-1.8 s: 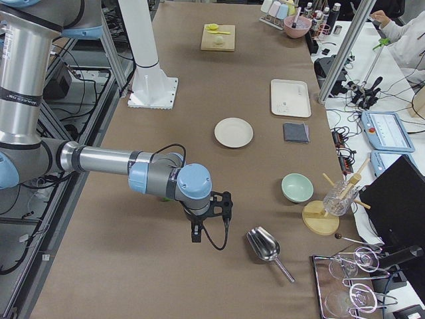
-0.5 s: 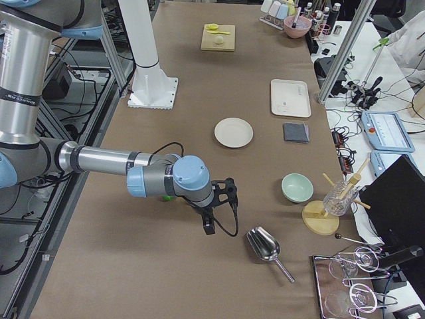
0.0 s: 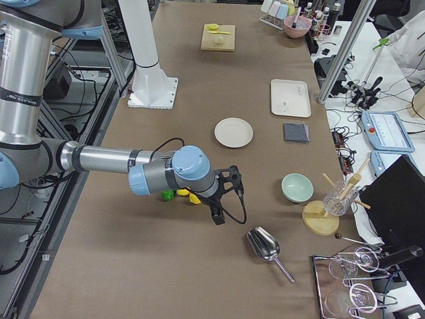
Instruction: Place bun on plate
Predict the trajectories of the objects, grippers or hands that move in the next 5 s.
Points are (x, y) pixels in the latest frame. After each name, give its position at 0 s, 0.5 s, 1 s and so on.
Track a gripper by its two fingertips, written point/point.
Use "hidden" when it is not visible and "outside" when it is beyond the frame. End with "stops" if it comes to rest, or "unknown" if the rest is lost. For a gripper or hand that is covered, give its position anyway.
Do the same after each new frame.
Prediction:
round cream plate: (234, 132) (234, 132) (234, 132) (234, 132) (234, 132) (234, 132) (233, 132) (232, 132) (231, 130) (233, 112) (234, 94)
robot's right gripper: (217, 195)/(222, 218) (225, 173)/(227, 196) (235, 150)/(234, 169) (235, 137)/(232, 154) (231, 136)/(227, 149) (229, 139)/(226, 151) (228, 143)/(225, 152) (226, 143)/(224, 151) (226, 145)/(225, 147) (230, 128)/(230, 129) (231, 104)/(231, 104)

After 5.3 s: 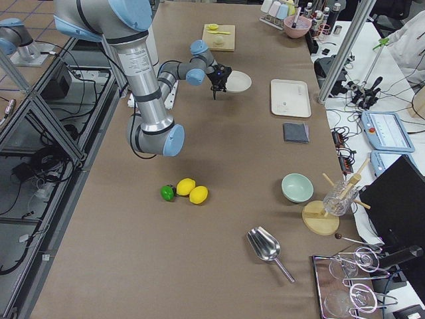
small pale bun: (218, 40) (218, 40) (218, 40) (218, 40) (218, 40) (218, 40) (218, 40) (218, 40) (220, 43) (223, 51) (227, 59)
robot's left gripper: outside outside outside outside (238, 13)/(235, 15) (230, 26)/(227, 30) (222, 35)/(220, 40) (221, 39)/(219, 44) (221, 42)/(220, 43) (222, 43)/(222, 43) (230, 56)/(230, 57)
robot's right gripper: (226, 92)/(226, 93) (223, 92)/(223, 93) (225, 93)/(224, 95) (235, 86)/(228, 98) (246, 97)/(241, 110) (250, 118)/(248, 133) (246, 135)/(246, 153) (246, 136)/(246, 154) (246, 136)/(246, 154) (245, 136)/(245, 154) (243, 140)/(243, 157)

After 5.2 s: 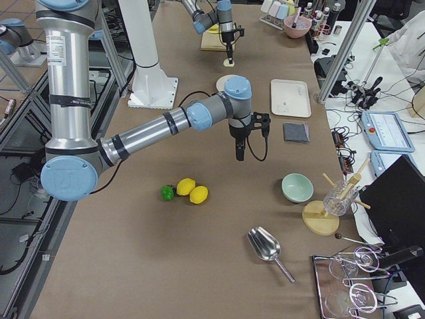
small pale bun: (228, 62) (231, 72) (233, 82) (234, 89) stops
robot's left gripper: (231, 66)/(231, 66) (232, 83)/(232, 83) (235, 83)/(234, 86) (237, 74)/(237, 79) (249, 36)/(246, 43) (252, 5)/(247, 12) outside outside stops
robot's right gripper: (242, 142)/(241, 160) (237, 154)/(237, 173) (232, 163)/(232, 184) (222, 181)/(222, 204) (208, 201)/(207, 225) (201, 215)/(198, 240) (200, 217)/(195, 242) stops

